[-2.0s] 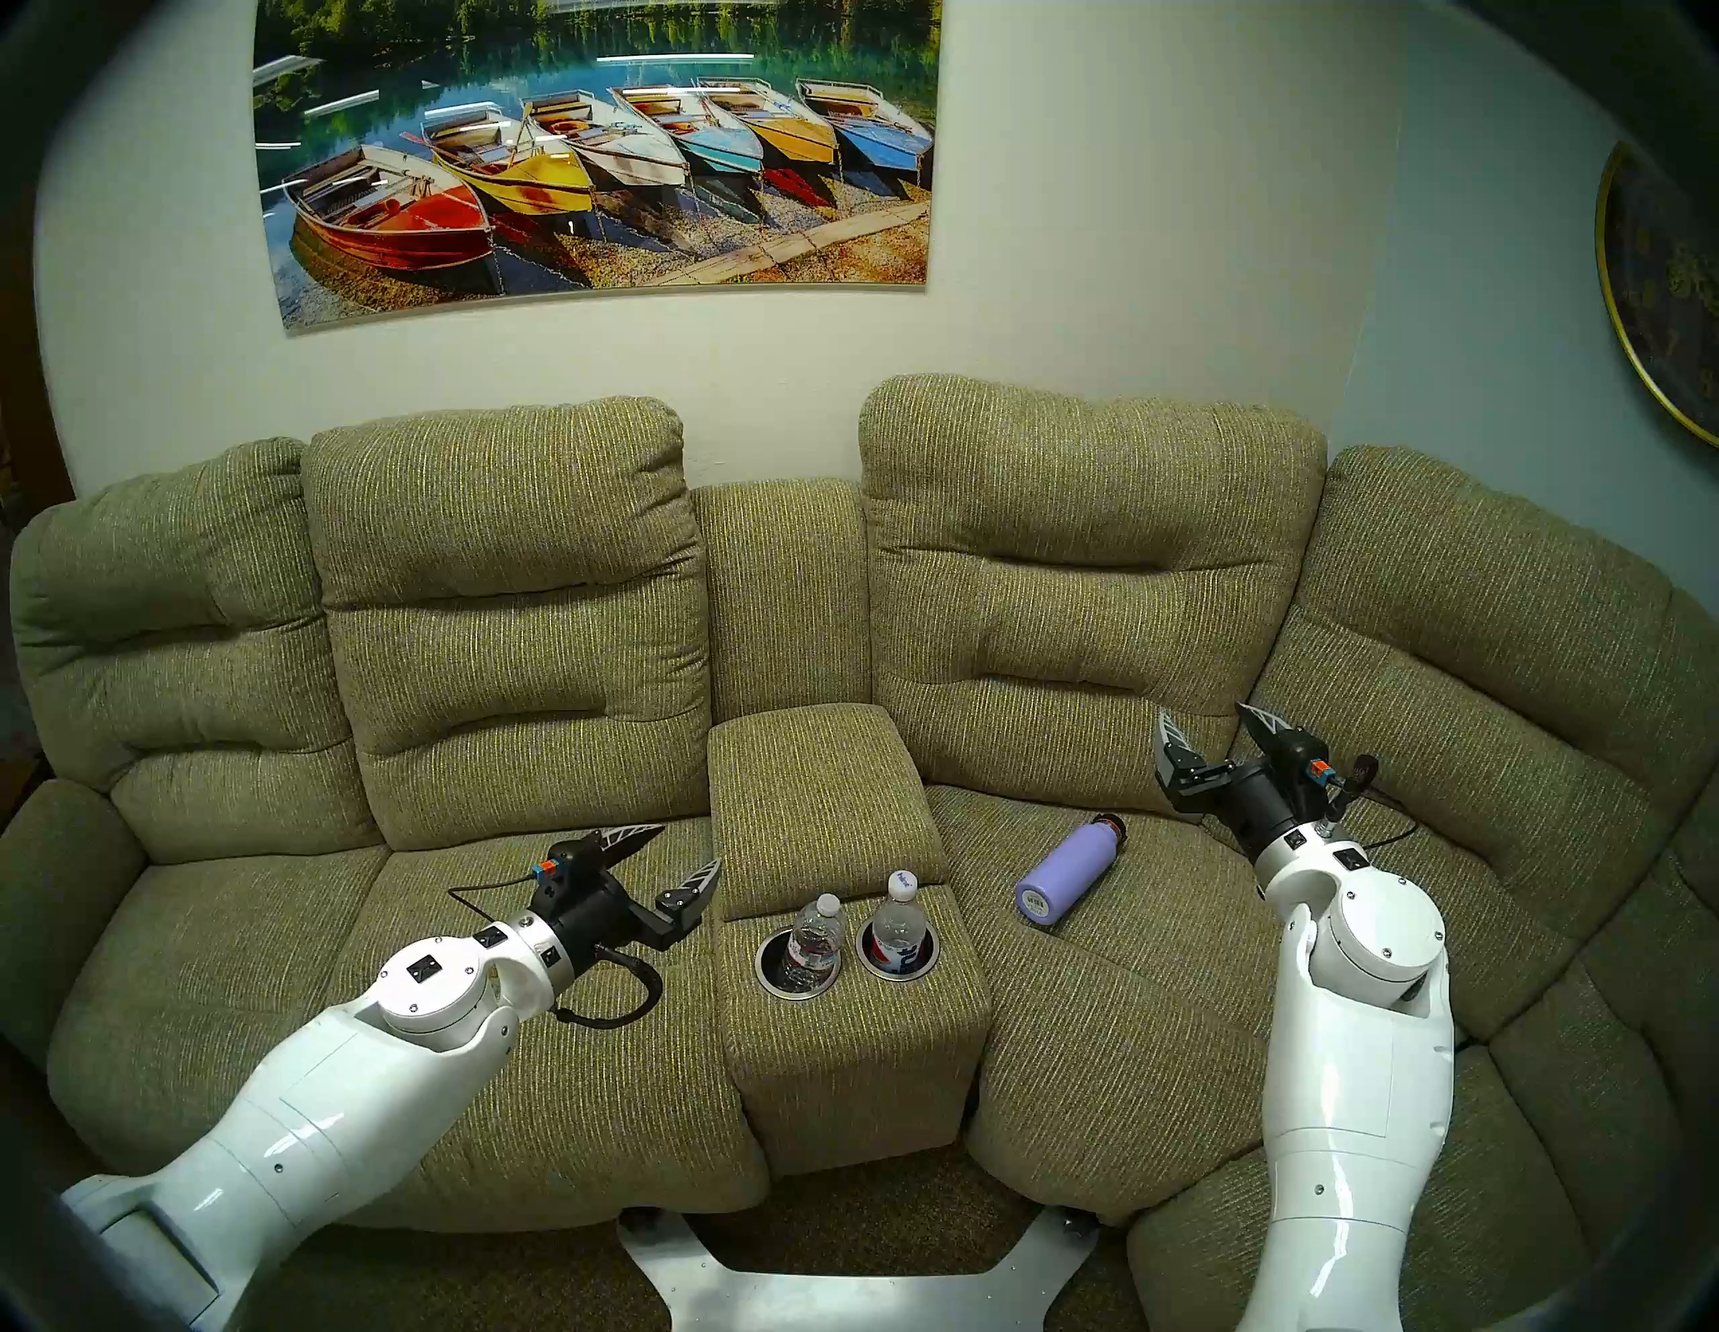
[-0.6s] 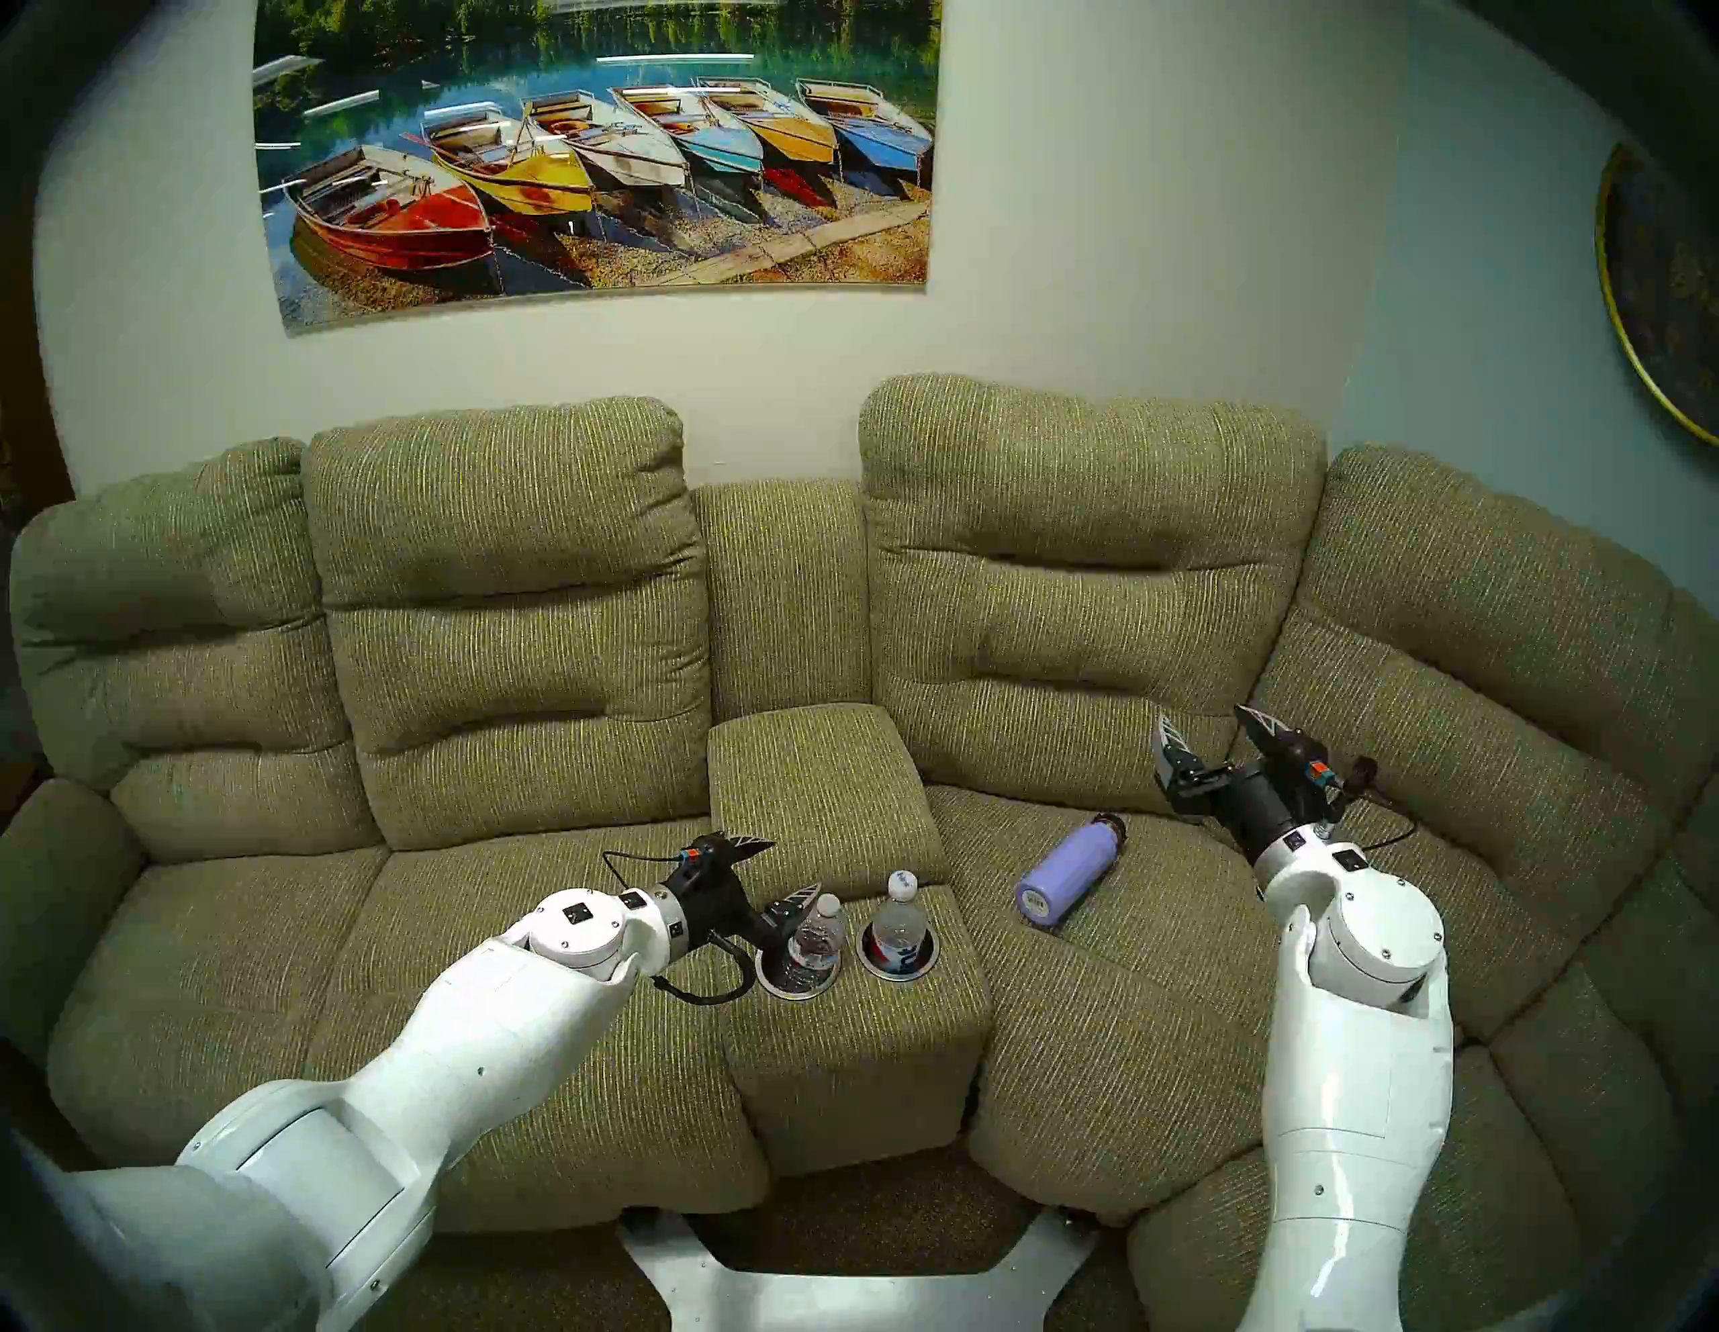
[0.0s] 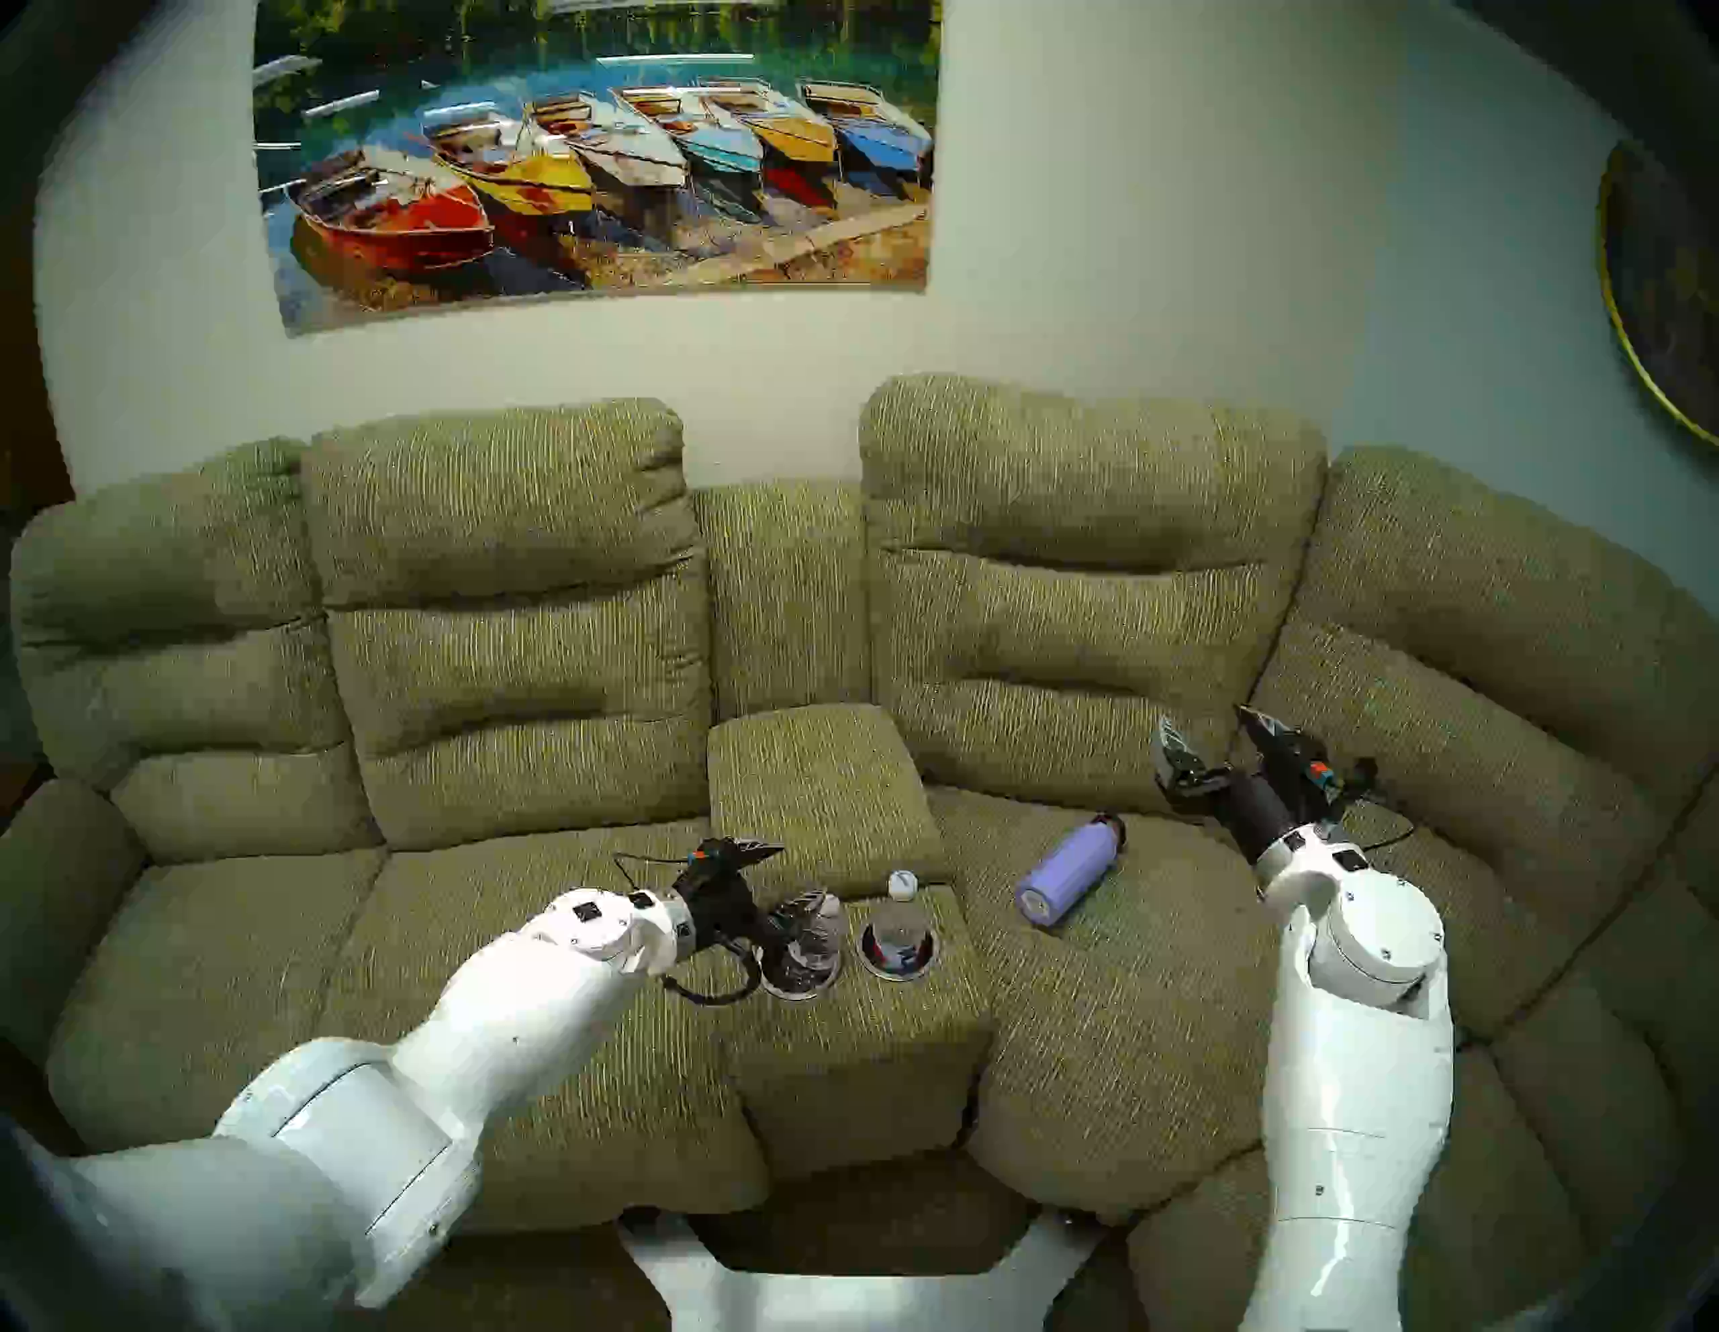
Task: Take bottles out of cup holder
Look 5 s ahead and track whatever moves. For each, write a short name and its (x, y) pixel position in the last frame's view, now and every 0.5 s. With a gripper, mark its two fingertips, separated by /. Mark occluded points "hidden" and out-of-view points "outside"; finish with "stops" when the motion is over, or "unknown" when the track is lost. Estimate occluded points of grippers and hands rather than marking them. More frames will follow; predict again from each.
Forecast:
clear plastic water bottle: (811, 951) (811, 951) (811, 951) (811, 951) (811, 951) (811, 951) (811, 950) (809, 946) (808, 942) (806, 927) (800, 880)
robot's left gripper: (782, 850)/(826, 888) (792, 862)/(835, 901) (799, 857)/(841, 899) (823, 850)/(863, 895) (843, 852)/(883, 899) (819, 861)/(863, 903) (813, 865)/(857, 905) (807, 874)/(852, 914) (817, 884)/(842, 905) (824, 882)/(838, 894) (820, 821)/(835, 833)

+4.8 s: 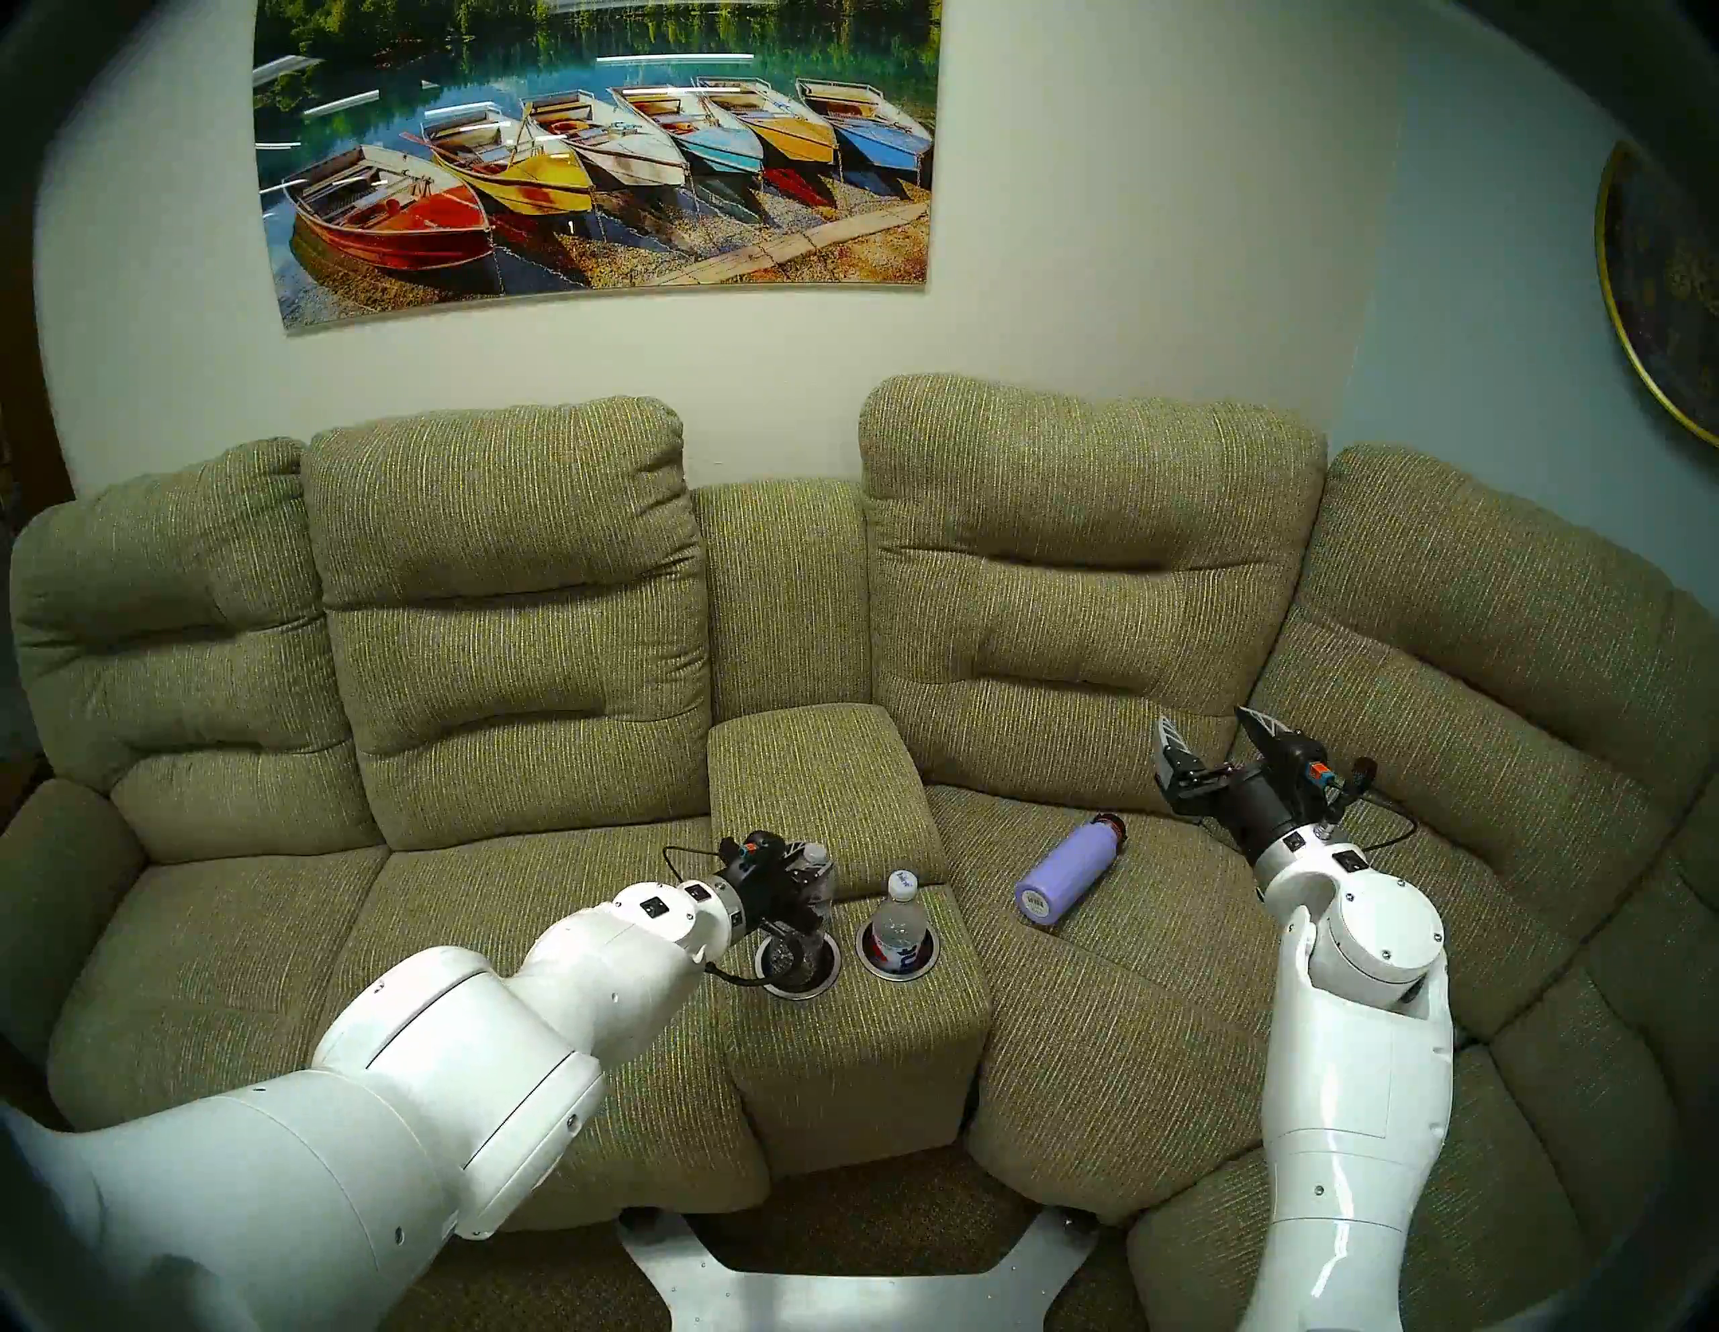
clear plastic water bottle: (803, 908) (795, 838) (763, 779) (703, 798) (656, 823) (659, 867) (667, 901) (682, 919) (694, 933) (698, 937) hidden
robot's left gripper: (819, 851)/(833, 863) (815, 774)/(828, 785) (779, 718)/(792, 729) (694, 725)/(708, 734) (658, 768)/(673, 776) (674, 827)/(689, 835) (671, 856)/(685, 864) (650, 833)/(707, 862) (701, 770)/(759, 804) (775, 774)/(830, 815) (842, 822)/(892, 866)

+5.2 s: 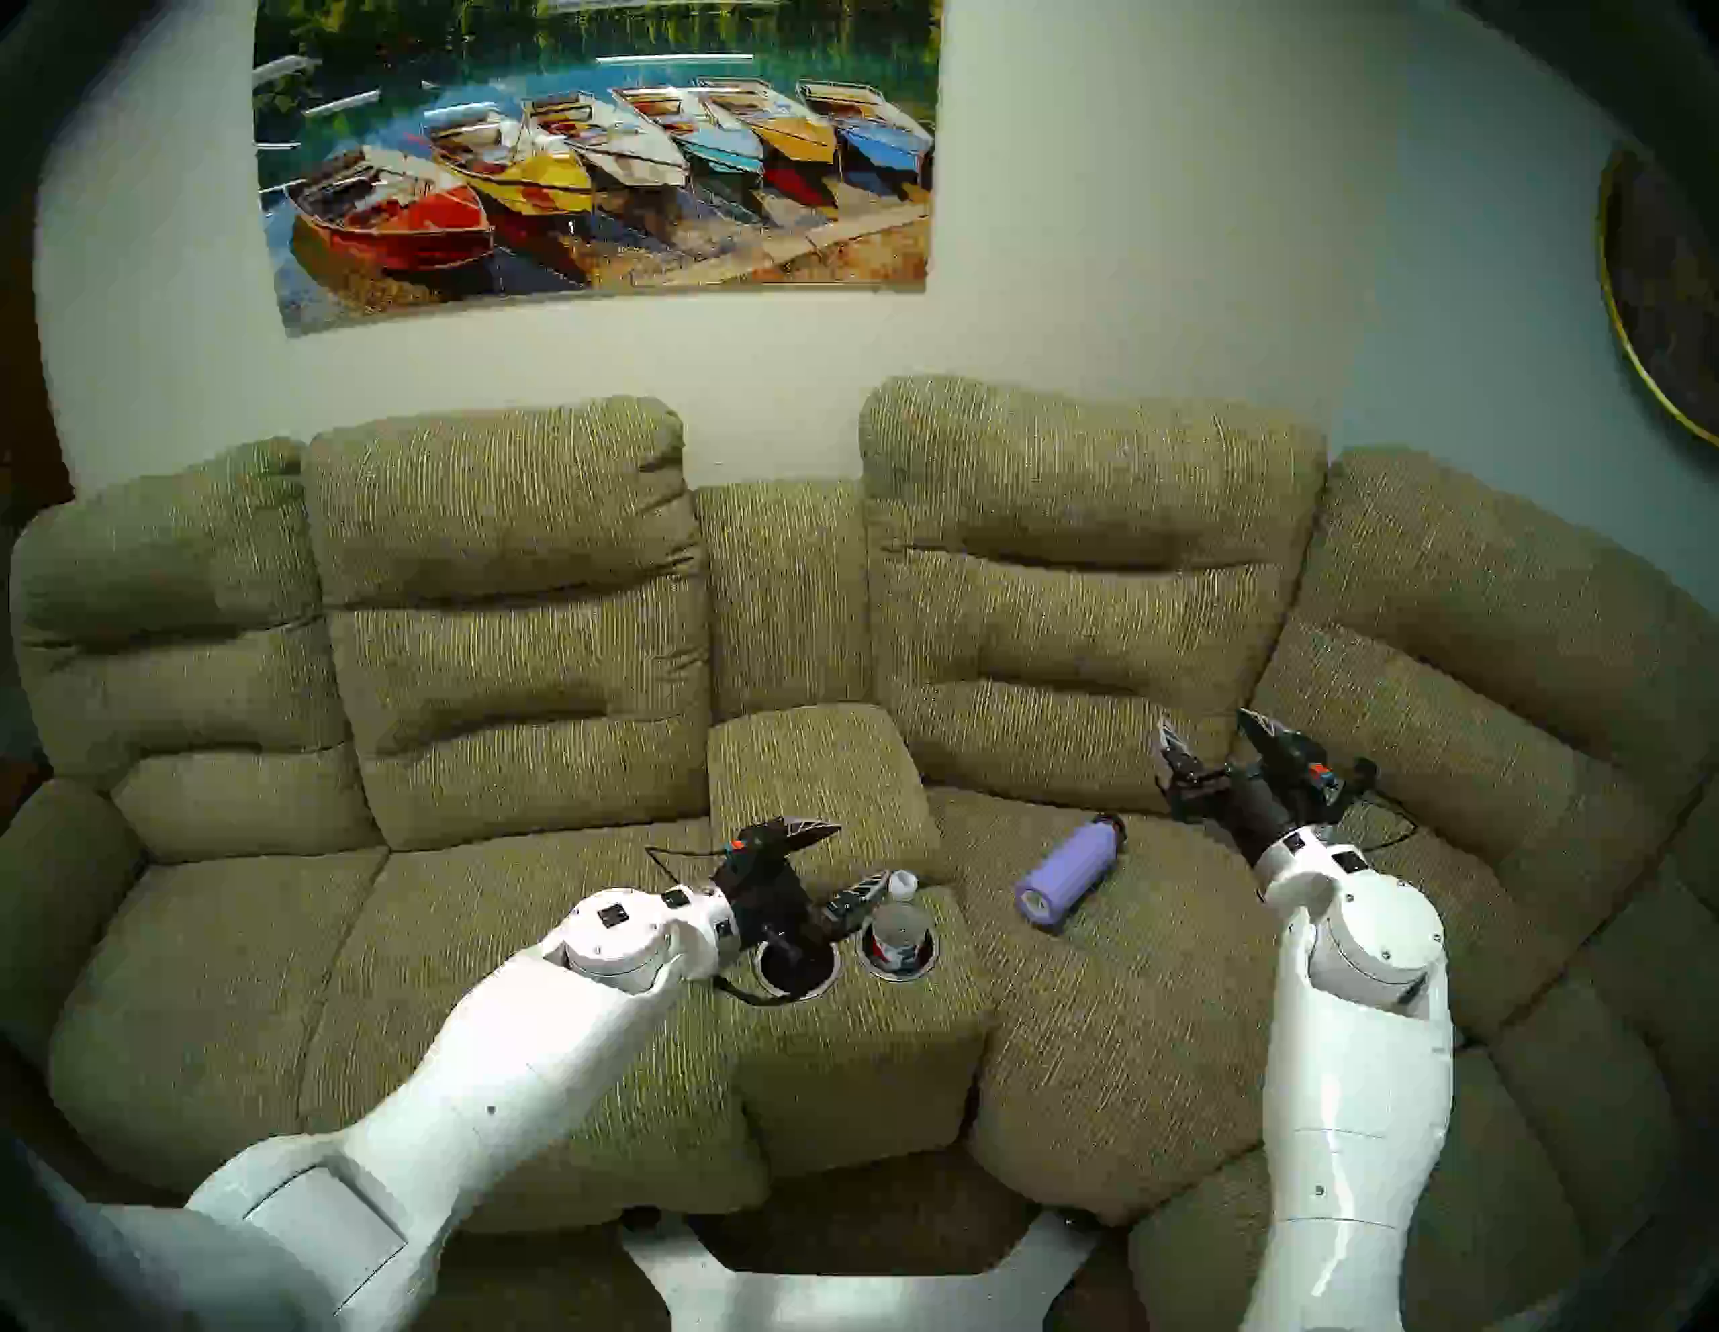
robot's left gripper: (842, 829)/(890, 871) (847, 866)/(892, 906) (866, 872)/(910, 914) (861, 871)/(907, 909) (862, 855)/(909, 891) (864, 855)/(911, 892) (875, 851)/(922, 888) (885, 854)/(932, 892) (905, 868)/(907, 869) (905, 868)/(907, 869) (885, 852)/(934, 886)

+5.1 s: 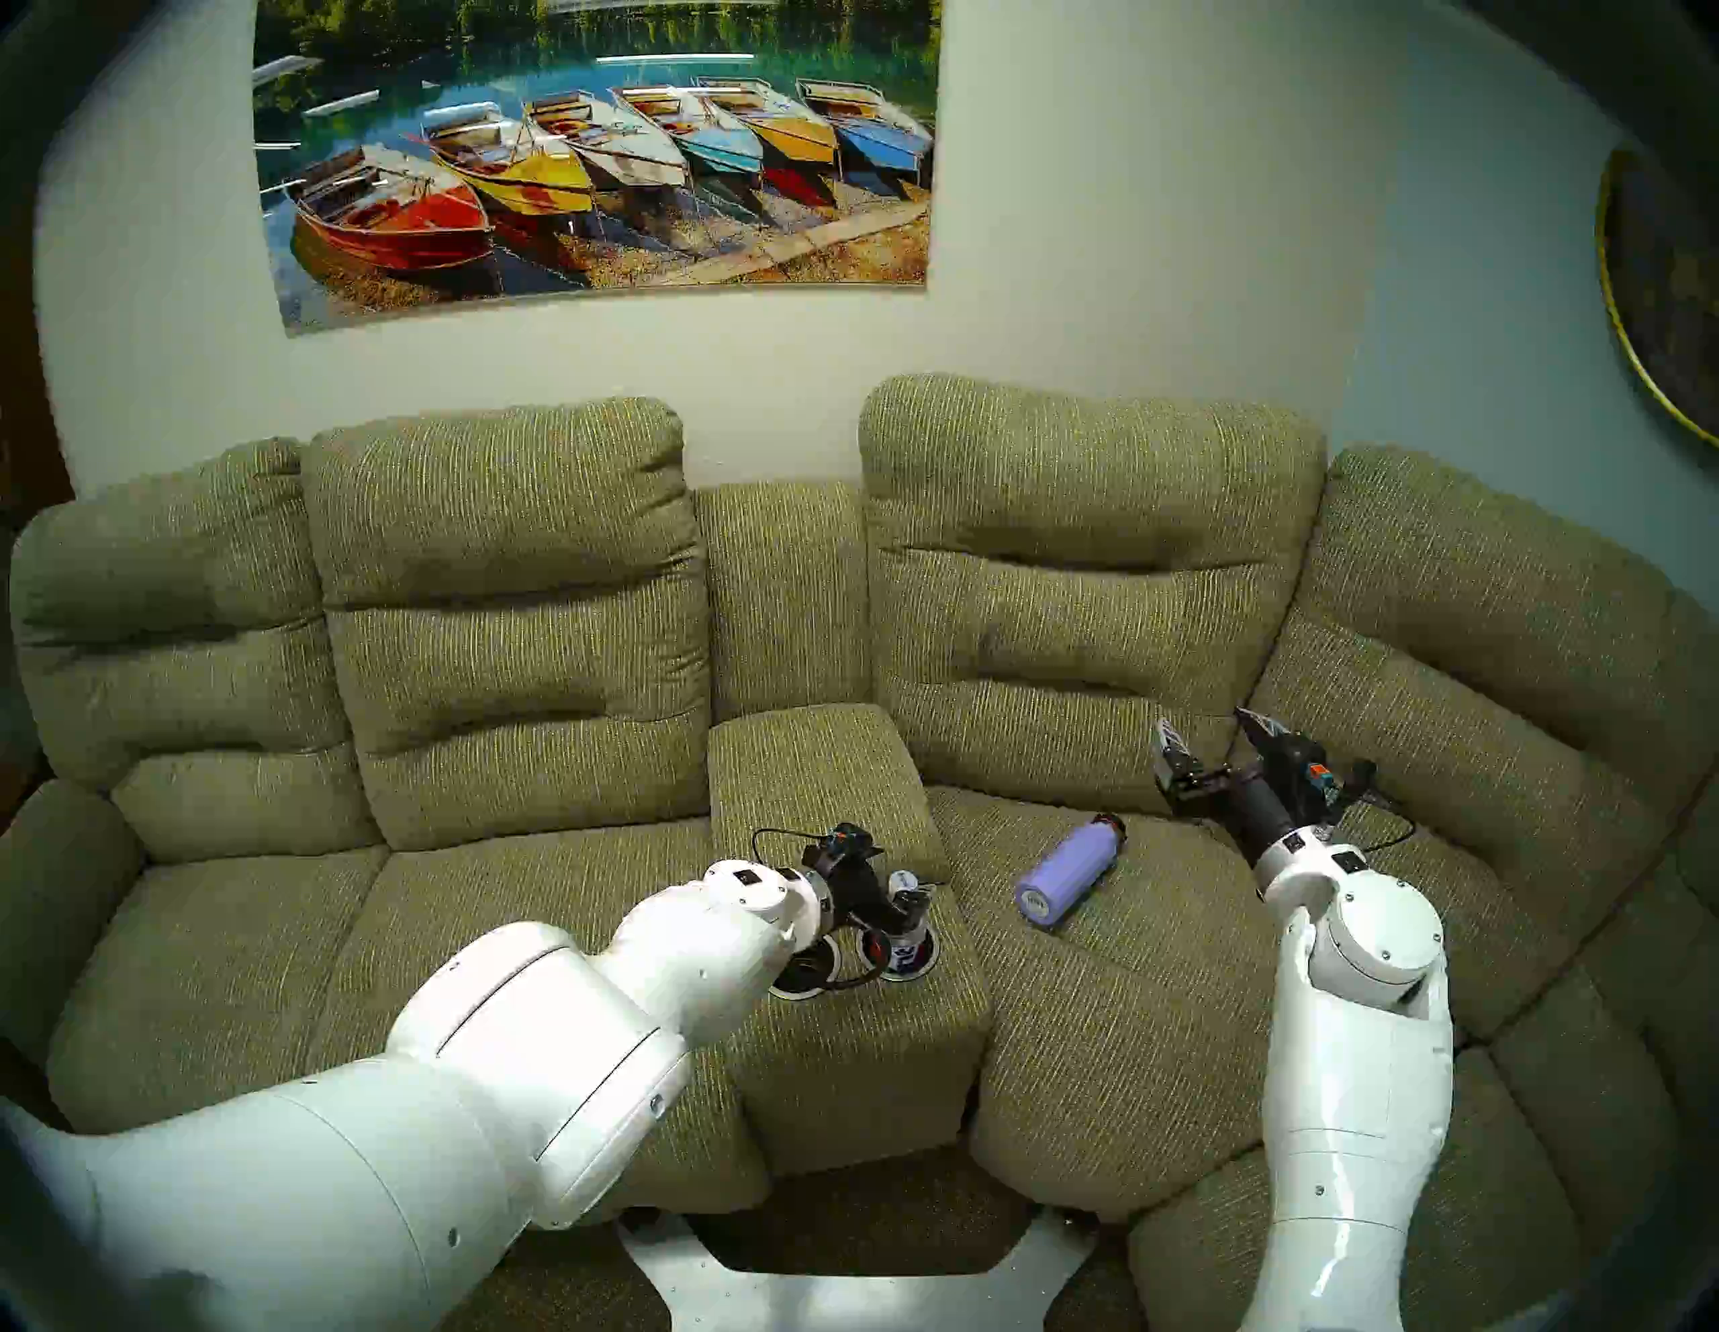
robot's left gripper: (884, 852)/(933, 886) (875, 854)/(925, 885) (868, 866)/(919, 896) (868, 878)/(917, 912) (888, 898)/(890, 899) (884, 895)/(889, 899) (866, 880)/(915, 915) (874, 880)/(923, 914) (881, 881)/(931, 916) stops

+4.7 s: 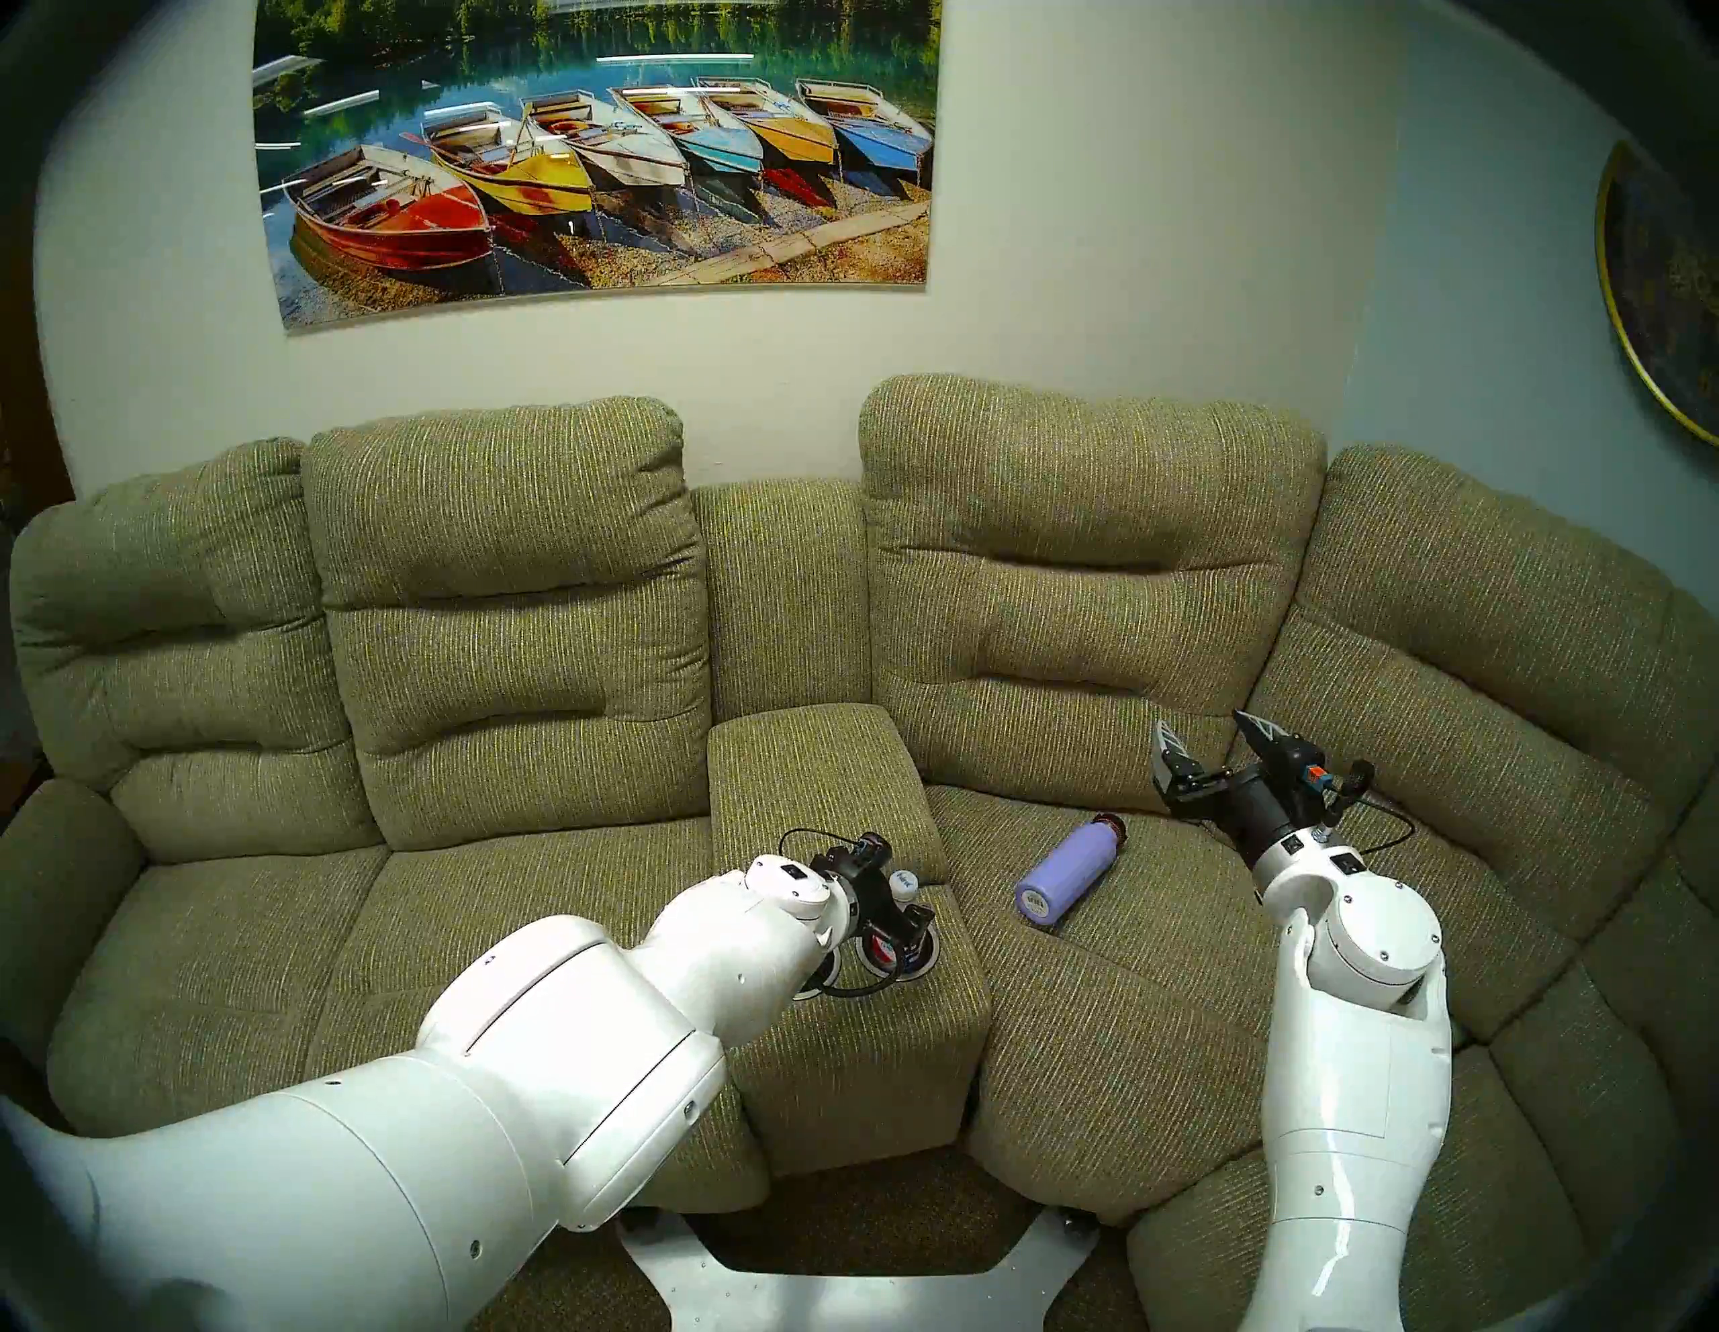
plastic bottle with red and blue label: (897, 935) (897, 932) (897, 932) (897, 921) (893, 869) (890, 816) (850, 785) (778, 770) (692, 771) (658, 808) (643, 849)
robot's left gripper: (881, 870)/(930, 906) (889, 871)/(929, 900) (899, 876)/(924, 894) (906, 880)/(924, 893) (902, 837)/(919, 849) (904, 762)/(920, 775) (866, 710)/(881, 723) (779, 713)/(795, 725) (693, 709)/(710, 720) (656, 753)/(674, 763) (648, 811)/(665, 823)

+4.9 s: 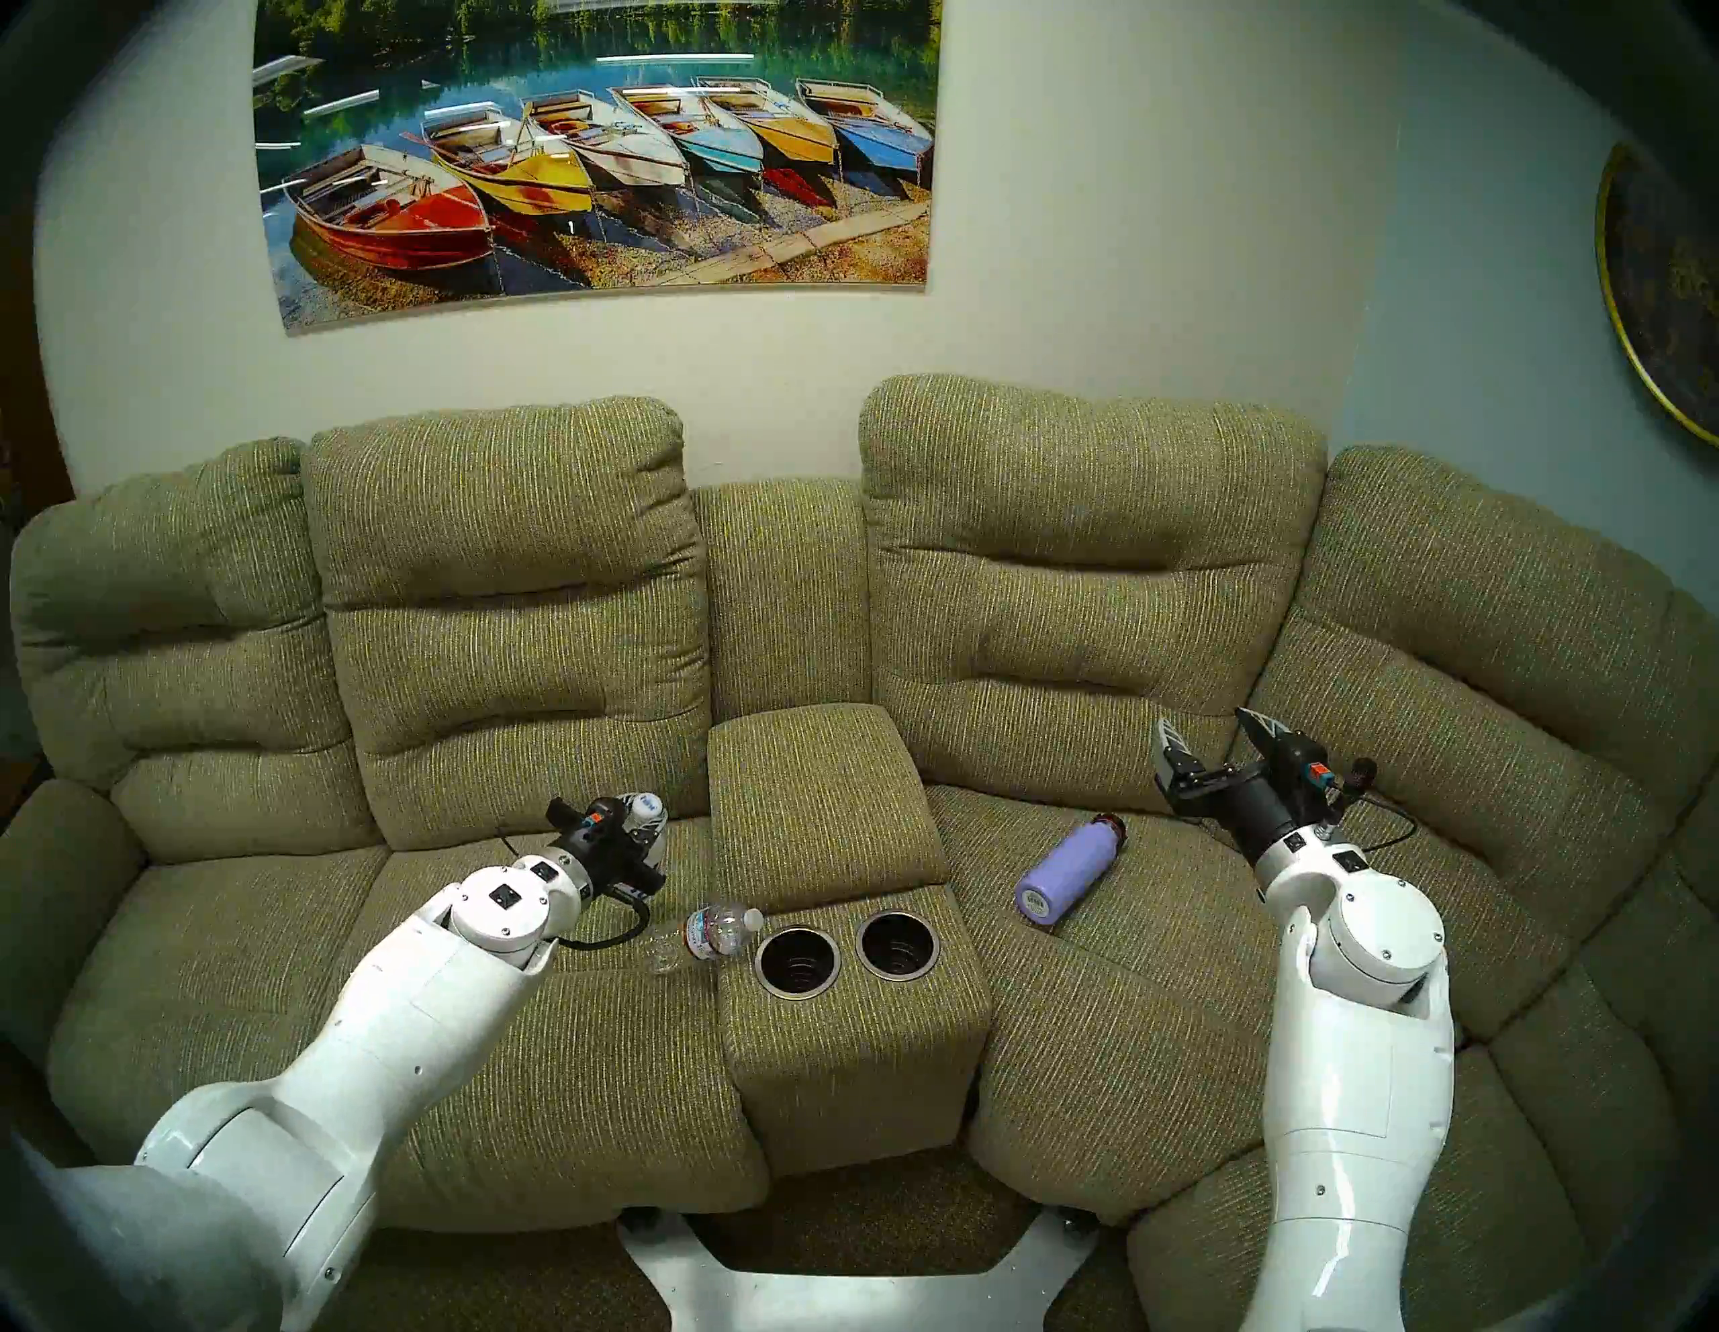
plastic bottle with red and blue label: (642, 846) (647, 859) (653, 873) (685, 843) (685, 851) (685, 851) (685, 851) hidden hidden hidden hidden
robot's left gripper: (648, 798)/(665, 810) (652, 836)/(668, 849) (668, 829)/(683, 843) (673, 809)/(703, 836) (700, 742)/(749, 779) (758, 715)/(810, 753) (804, 725)/(855, 772) (796, 733)/(846, 783) (789, 743)/(838, 792) (782, 752)/(833, 799) (771, 760)/(825, 803)

